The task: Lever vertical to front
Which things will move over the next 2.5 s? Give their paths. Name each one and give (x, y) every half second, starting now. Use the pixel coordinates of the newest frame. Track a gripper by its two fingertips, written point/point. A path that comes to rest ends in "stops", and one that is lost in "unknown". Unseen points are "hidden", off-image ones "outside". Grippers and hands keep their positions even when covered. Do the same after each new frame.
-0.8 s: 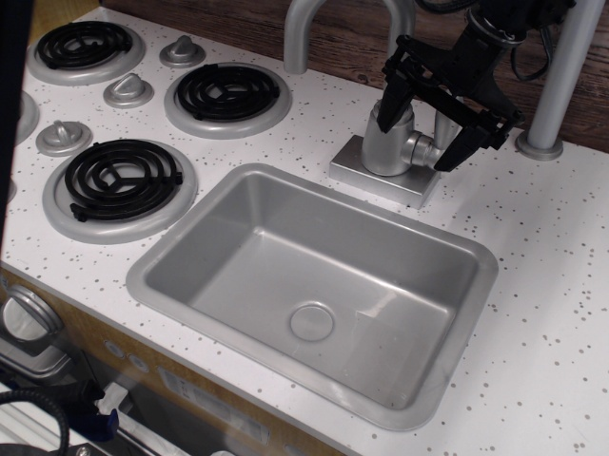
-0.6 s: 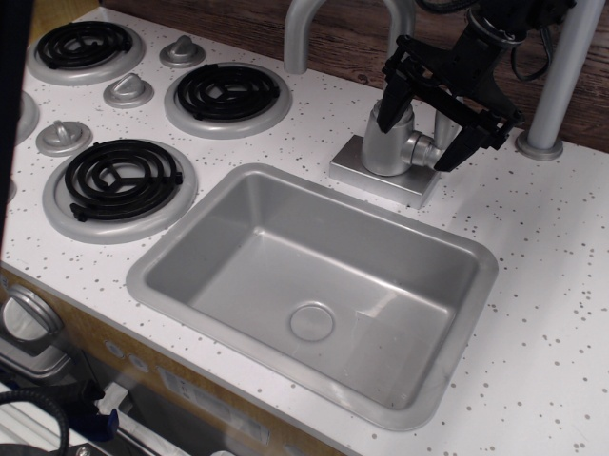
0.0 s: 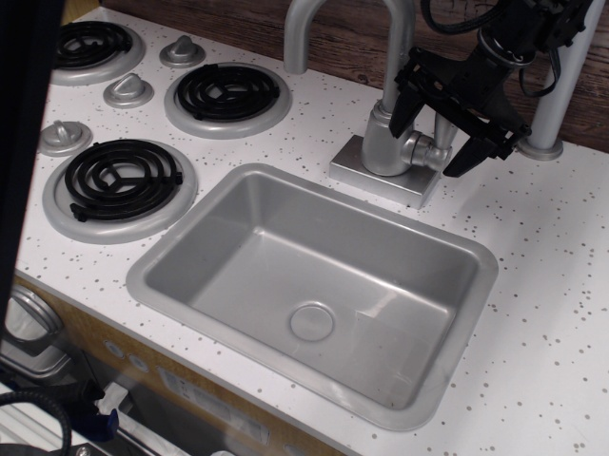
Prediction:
silver faucet lever: (444, 130) (444, 130) (442, 134) (437, 143) (431, 155) (426, 167)
black robot gripper: (395, 137)/(447, 175) (411, 107)/(461, 146) (420, 99)/(463, 134) (419, 125)/(447, 146) (413, 148)/(438, 165) (405, 171)/(431, 187)

